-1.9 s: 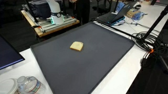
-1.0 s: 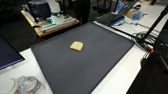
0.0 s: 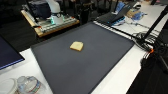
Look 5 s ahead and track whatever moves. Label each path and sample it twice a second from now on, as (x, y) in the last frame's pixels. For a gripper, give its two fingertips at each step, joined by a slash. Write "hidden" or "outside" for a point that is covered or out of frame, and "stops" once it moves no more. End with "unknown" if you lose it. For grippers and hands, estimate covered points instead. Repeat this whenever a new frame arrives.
gripper: (80, 19)/(90, 17) (77, 30)/(87, 29) (76, 32)/(86, 31) (76, 37)/(85, 37) (76, 42)/(85, 43) (76, 43)/(85, 45) (77, 44)/(83, 46) (80, 46)/(82, 46) stops

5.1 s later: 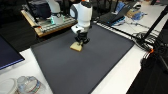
gripper: (80, 45)/(82, 46) (80, 43)/(87, 44) (79, 41)/(88, 43) (78, 40)/(87, 41) (78, 37)/(87, 39) (79, 32)/(88, 35) (79, 30)/(88, 32) (76, 31)/(85, 30) (71, 30)/(80, 27) (60, 31)/(70, 28) (58, 36)/(68, 33)

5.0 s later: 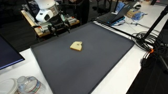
gripper: (58, 36)/(68, 33) (61, 41)/(71, 36) (68, 44)/(78, 38) (75, 46)/(84, 41) (83, 43)/(91, 40) (86, 40)/(94, 41) (90, 37)/(97, 40) (90, 36)/(97, 41) (86, 33)/(94, 38) (83, 30)/(91, 34) (80, 30)/(88, 32)

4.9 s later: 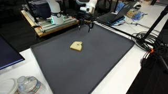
gripper: (80, 30)/(88, 32) (74, 31)/(83, 31) (69, 36)/(77, 34) (70, 37)/(78, 35) (67, 35)/(76, 32) (64, 33)/(73, 28) (68, 35)/(76, 29) (67, 37)/(73, 31) (68, 39)/(71, 33) (69, 41)/(70, 35) (70, 41)/(71, 35)

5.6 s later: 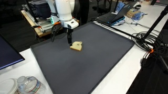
gripper: (71, 45)/(71, 40) (72, 48)/(71, 42) (73, 49)/(72, 44) (74, 49)/(73, 46) (74, 48)/(74, 47) (75, 48)/(74, 47) (75, 48)/(75, 47) (77, 48)/(76, 44) (77, 46)/(76, 40) (77, 45)/(76, 39) (75, 45)/(76, 37)

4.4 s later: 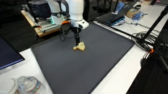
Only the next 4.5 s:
gripper: (77, 45)/(76, 39) (75, 45)/(76, 38) (77, 47)/(75, 39) (78, 51)/(73, 43) (78, 55)/(72, 48) (79, 56)/(72, 50) (81, 52)/(74, 47) (85, 47)/(77, 43) (84, 47)/(76, 43) (82, 46)/(75, 41)

